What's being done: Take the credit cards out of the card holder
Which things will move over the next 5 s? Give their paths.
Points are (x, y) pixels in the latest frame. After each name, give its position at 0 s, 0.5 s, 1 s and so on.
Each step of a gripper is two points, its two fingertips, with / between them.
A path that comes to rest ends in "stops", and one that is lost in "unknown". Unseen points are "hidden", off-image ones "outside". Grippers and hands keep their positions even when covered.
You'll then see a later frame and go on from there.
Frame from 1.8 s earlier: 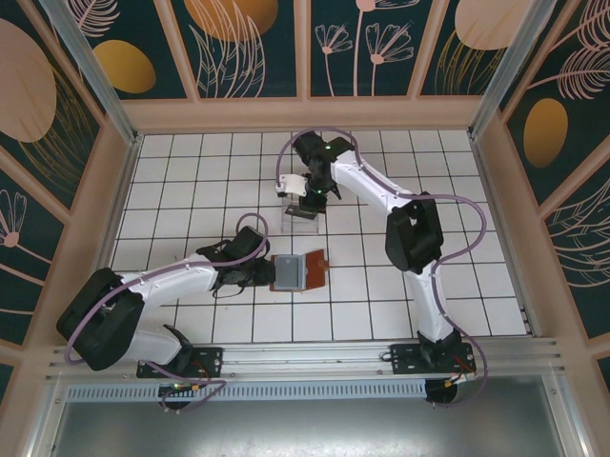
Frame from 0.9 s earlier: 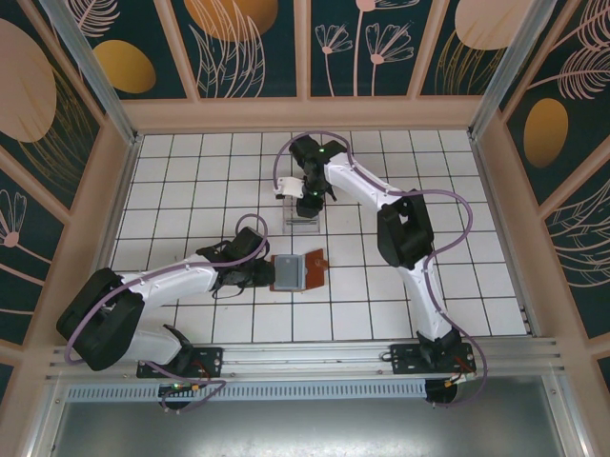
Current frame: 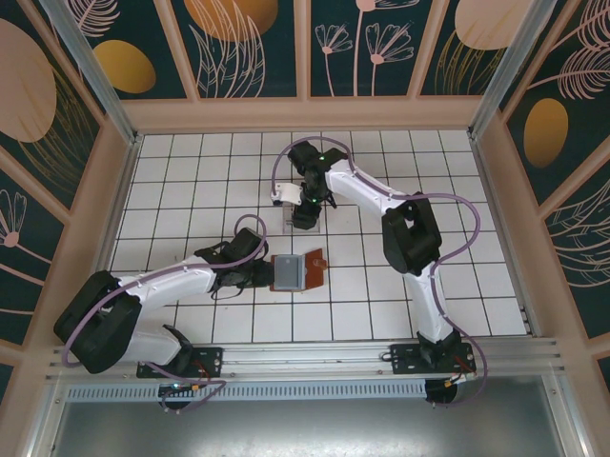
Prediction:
robot's left gripper: (260, 270)/(271, 269) (259, 271)/(270, 270) (258, 271)/(269, 270) (257, 272)/(268, 271) (257, 272)/(268, 271) (257, 271)/(268, 270) (251, 267)/(262, 265) (238, 265)/(249, 262) stops
robot's right gripper: (292, 228)/(294, 213) (293, 226)/(295, 212) (291, 217)/(293, 204) (291, 212)/(293, 200) (289, 214)/(291, 201) (277, 212)/(282, 203) (277, 238)/(282, 237) (266, 269)/(278, 270) (263, 273)/(274, 274) (262, 275)/(274, 276) (273, 278)/(286, 279)

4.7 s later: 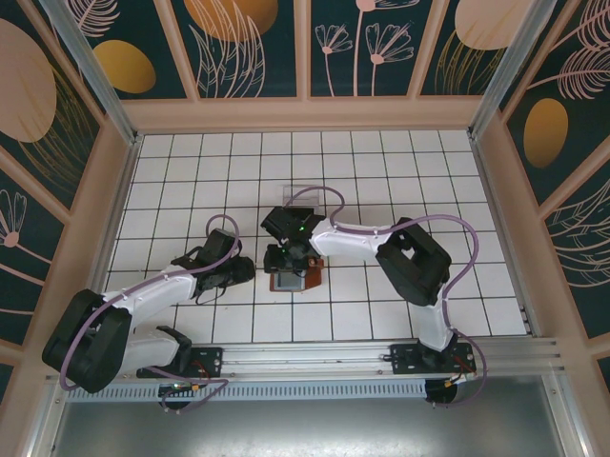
brown card holder: (297, 271) (304, 271) (310, 271) (316, 271) (317, 271) (317, 271) (318, 272) (306, 272) (298, 272) stops
black credit card: hidden hidden hidden (306, 272) (306, 272) (307, 272) (308, 272) (295, 272) (288, 271) stops
robot's left gripper: (239, 266)/(250, 263) (240, 266)/(251, 263) (243, 259)/(254, 257) (244, 258)/(255, 256) (244, 258)/(255, 256) (246, 258)/(257, 256) (258, 259)/(269, 258) (269, 257)/(280, 256) (271, 261)/(281, 261) stops
robot's right gripper: (266, 276)/(278, 277) (277, 278)/(291, 279) (287, 279)/(303, 279) (296, 277)/(313, 276) (304, 275)/(323, 273) (318, 277)/(337, 276) (329, 280)/(346, 281) (322, 283)/(330, 284) (307, 273)/(318, 275) (303, 263)/(314, 265) (283, 265)/(292, 267)

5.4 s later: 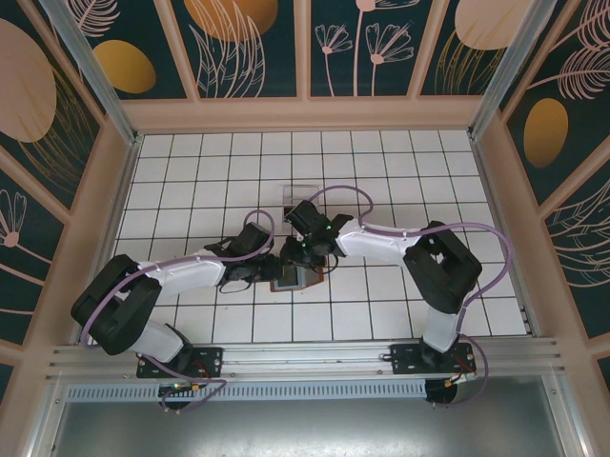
robot's right gripper: (279, 268)/(288, 270) (282, 270)/(290, 272) (284, 272)/(292, 274) (287, 272)/(295, 273) (291, 269)/(297, 271) (290, 270)/(294, 272) (287, 270)/(291, 271) (285, 271)/(291, 273) (287, 271)/(296, 274) (289, 267)/(297, 270) (292, 270)/(300, 272)

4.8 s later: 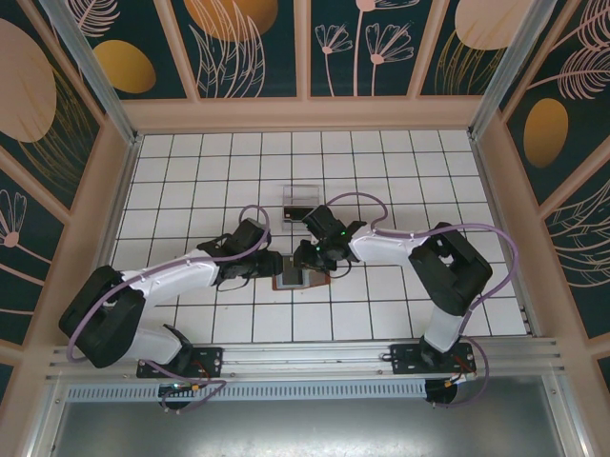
black credit card: (293, 270) (293, 270) (293, 270) (293, 270) (293, 270) (295, 270) (304, 269) (311, 258) (312, 235) (312, 216) (308, 217)
robot's right gripper: (292, 270)/(300, 272) (292, 270)/(300, 273) (294, 271)/(300, 273) (293, 272)/(298, 274) (295, 273)/(297, 274) (300, 273)/(300, 273) (308, 272)/(308, 272) (317, 265)/(317, 265) (315, 240)/(315, 240) (309, 214)/(309, 214) (301, 204)/(301, 204)

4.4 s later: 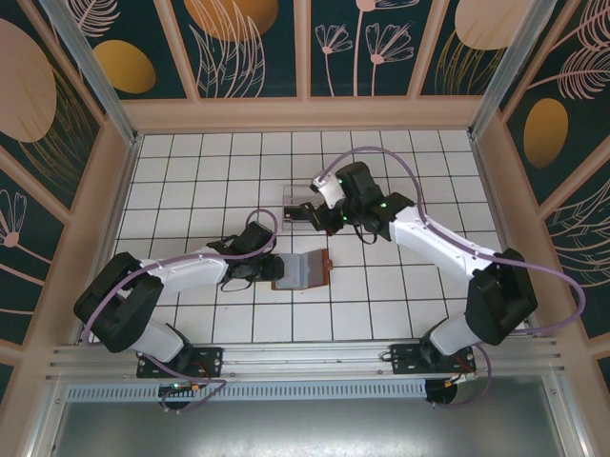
black credit card: (313, 216) (309, 217) (306, 217) (302, 218) (302, 217) (301, 216) (300, 215) (300, 214) hidden (300, 214) (300, 214)
robot's left gripper: (270, 265)/(281, 264) (271, 265)/(282, 265) (271, 265)/(282, 265) (270, 265)/(281, 264) (269, 264)/(280, 263) (266, 262)/(278, 261) (261, 258)/(273, 258) (242, 253)/(253, 251) (230, 248)/(242, 247) stops
robot's right gripper: (311, 219)/(311, 219) (303, 205)/(303, 205) (294, 206)/(294, 205) (295, 216)/(295, 216) (292, 214)/(293, 208) (290, 206)/(292, 197) (282, 214)/(288, 210) (280, 242)/(288, 242) (264, 276)/(273, 276) (269, 280)/(281, 281) (274, 281)/(288, 282)

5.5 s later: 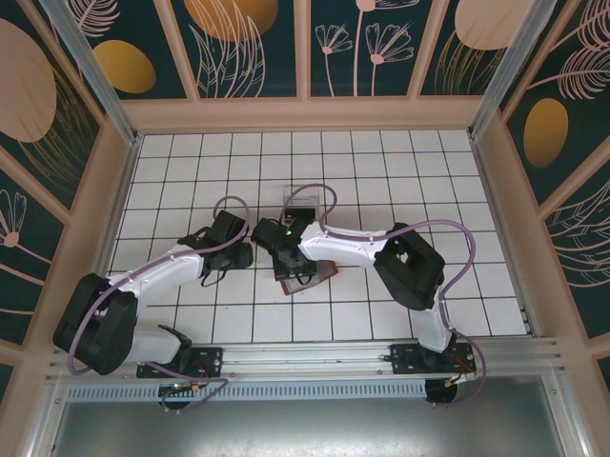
robot's left gripper: (234, 249)/(246, 248) (235, 250)/(248, 249) (236, 250)/(249, 249) (237, 251)/(249, 250) (237, 250)/(250, 249) (238, 250)/(251, 248) (240, 249)/(252, 248) (244, 250)/(256, 249) (253, 251)/(265, 250) (267, 260)/(278, 260) (272, 260)/(281, 260)
robot's right gripper: (280, 281)/(298, 280) (287, 280)/(305, 278) (269, 281)/(285, 282) (273, 278)/(288, 278) (278, 276)/(294, 274) (285, 274)/(300, 272) (295, 270)/(312, 266) (316, 273)/(333, 270) (318, 278)/(325, 279) (315, 280)/(323, 281) (308, 268)/(319, 269)

